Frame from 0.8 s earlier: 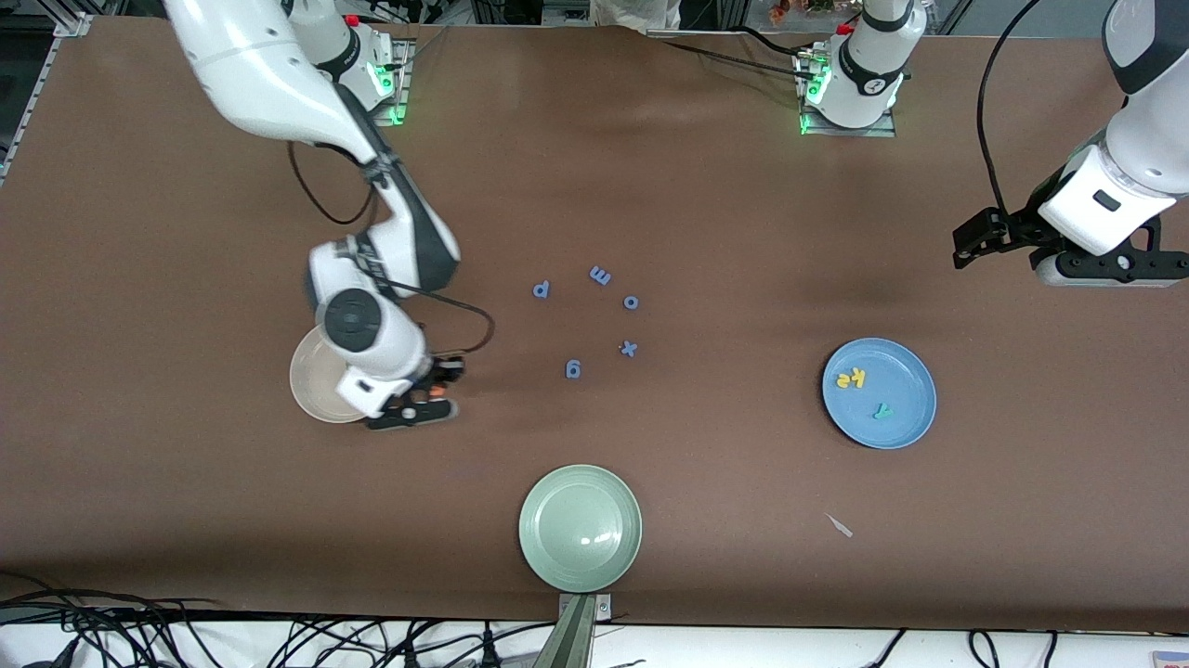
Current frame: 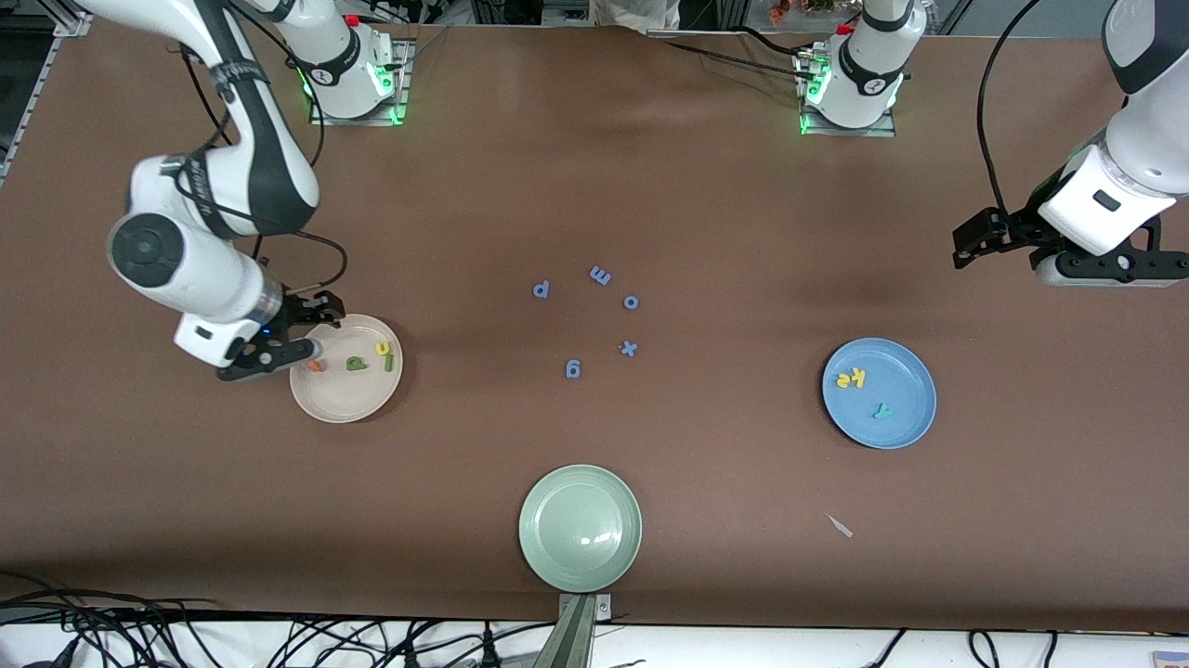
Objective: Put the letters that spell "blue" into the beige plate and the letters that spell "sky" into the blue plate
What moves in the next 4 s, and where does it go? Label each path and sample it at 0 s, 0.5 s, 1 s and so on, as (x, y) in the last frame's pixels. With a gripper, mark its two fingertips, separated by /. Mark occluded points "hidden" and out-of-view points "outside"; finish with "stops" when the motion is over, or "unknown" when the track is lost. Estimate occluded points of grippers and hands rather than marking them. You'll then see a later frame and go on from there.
robot's right gripper: (288, 338)/(334, 325) (201, 297)/(265, 287) (116, 241)/(191, 235) stops

